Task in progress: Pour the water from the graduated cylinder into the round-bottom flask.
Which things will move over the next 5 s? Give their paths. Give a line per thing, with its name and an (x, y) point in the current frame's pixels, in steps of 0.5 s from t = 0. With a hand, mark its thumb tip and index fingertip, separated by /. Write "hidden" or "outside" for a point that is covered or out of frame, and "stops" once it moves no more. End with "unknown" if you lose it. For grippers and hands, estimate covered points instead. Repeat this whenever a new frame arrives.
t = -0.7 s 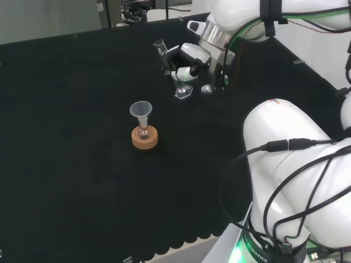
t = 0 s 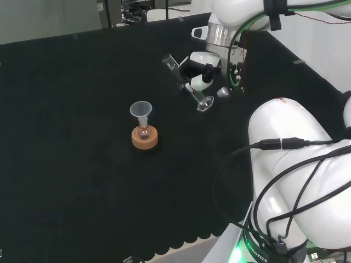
clear glass graduated cylinder: (187, 82) (187, 92) (188, 102) (184, 108) (184, 107) (183, 105) (180, 104) stops
white and black robot hand: (182, 87)/(180, 74) (182, 97)/(179, 85) (182, 108)/(178, 97) (179, 114)/(173, 104) (178, 114)/(173, 104) (177, 113)/(172, 103) (174, 112)/(170, 102) stops

